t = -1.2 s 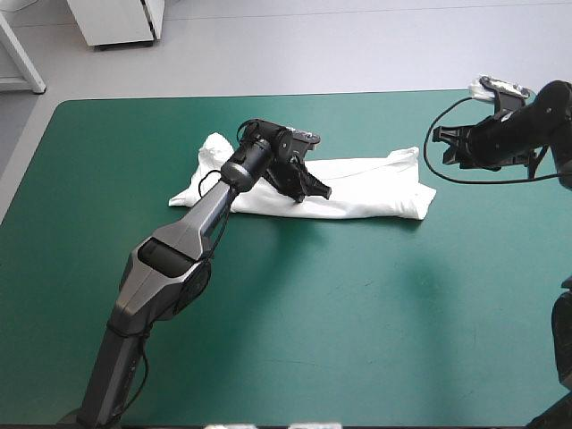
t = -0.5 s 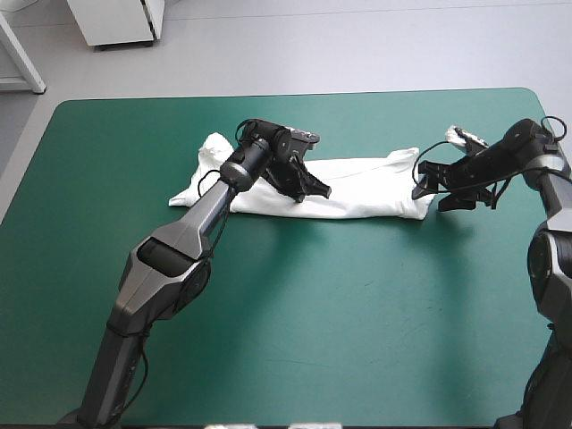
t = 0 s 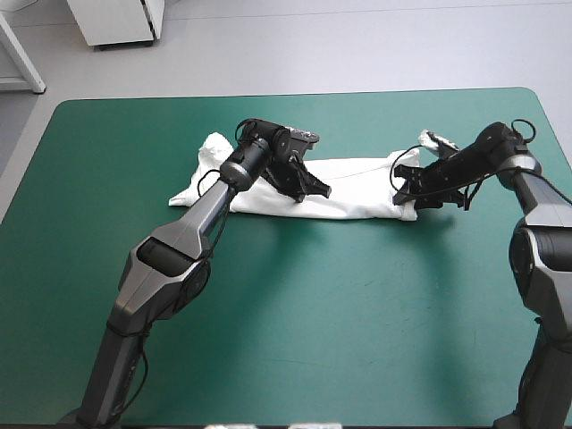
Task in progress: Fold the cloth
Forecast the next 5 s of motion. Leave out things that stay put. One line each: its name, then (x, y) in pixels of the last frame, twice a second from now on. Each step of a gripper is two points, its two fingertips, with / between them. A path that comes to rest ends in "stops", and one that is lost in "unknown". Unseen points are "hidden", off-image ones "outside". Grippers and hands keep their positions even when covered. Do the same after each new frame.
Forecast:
white cloth: (300, 185) (298, 181) (285, 171) (281, 169) (274, 169) (256, 171) (247, 174) (244, 179) (244, 179) (244, 179) (249, 179)
left gripper: (298, 199)/(302, 199) (298, 199)/(302, 199) (297, 199)/(302, 199) (287, 187)/(291, 187) (220, 212)/(225, 213) (150, 261)/(154, 263) (136, 280)/(140, 283) (143, 284)/(147, 287) stops
right gripper: (394, 203)/(414, 208) (394, 182)/(400, 183) (360, 150)/(365, 152) (352, 146)/(358, 148) (336, 151)/(341, 153) (279, 155)/(284, 157) (226, 173)/(232, 175) (228, 181)/(246, 180) (281, 148)/(297, 148) (302, 184)/(318, 180) (298, 200)/(318, 198)

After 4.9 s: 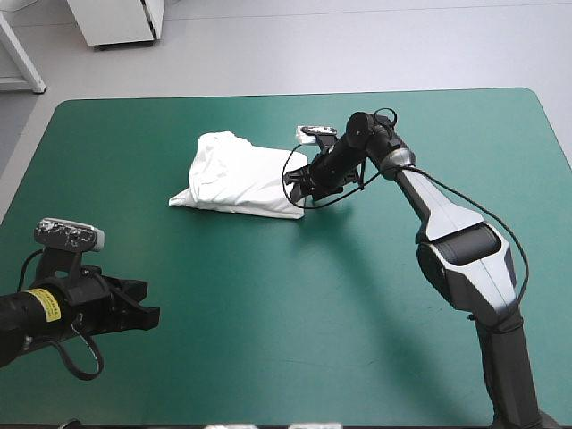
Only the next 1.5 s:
white cloth: (244, 179) (290, 178) (335, 178) (369, 178)
right gripper: (292, 200)/(314, 198) (340, 196)/(356, 195) (388, 192)/(398, 193) (424, 189)/(429, 190)

